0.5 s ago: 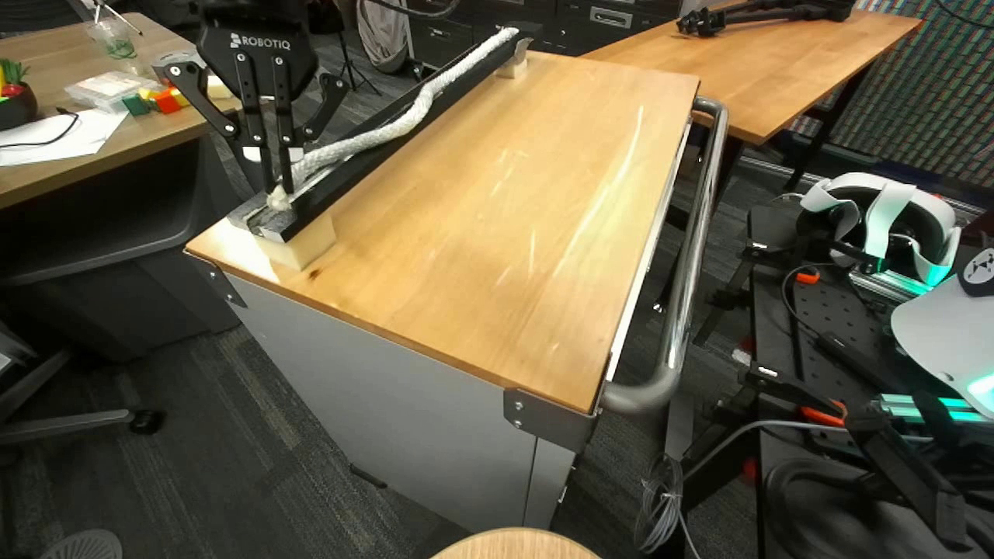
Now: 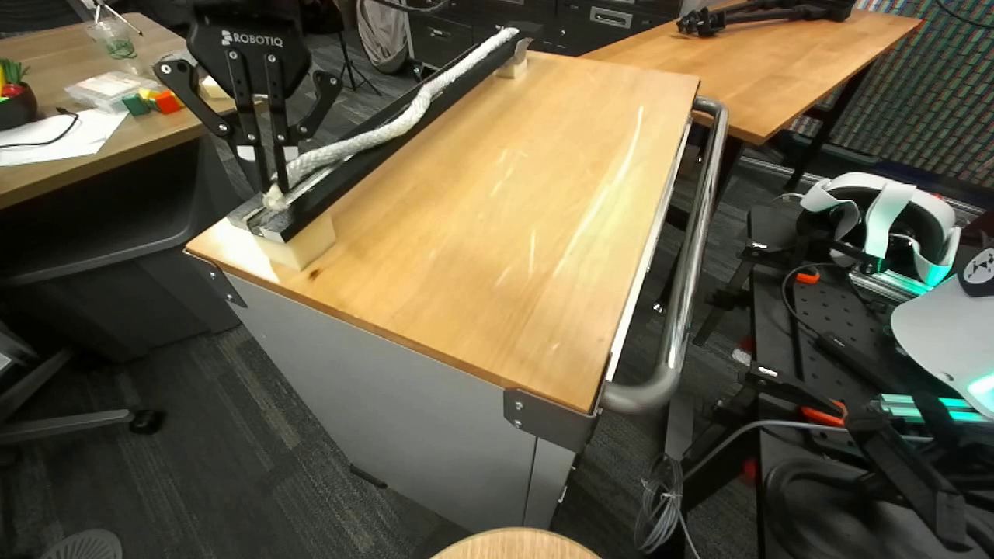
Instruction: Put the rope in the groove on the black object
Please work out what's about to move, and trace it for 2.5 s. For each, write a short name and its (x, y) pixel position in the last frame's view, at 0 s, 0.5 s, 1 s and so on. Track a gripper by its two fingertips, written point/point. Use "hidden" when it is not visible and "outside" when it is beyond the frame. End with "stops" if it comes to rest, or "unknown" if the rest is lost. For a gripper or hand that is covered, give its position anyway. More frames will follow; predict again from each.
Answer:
gripper: (287, 194)/(277, 195) (299, 210)/(290, 211) (290, 206)/(279, 207) (284, 209)/(274, 210) (285, 213)/(275, 215) (288, 179)/(227, 184)

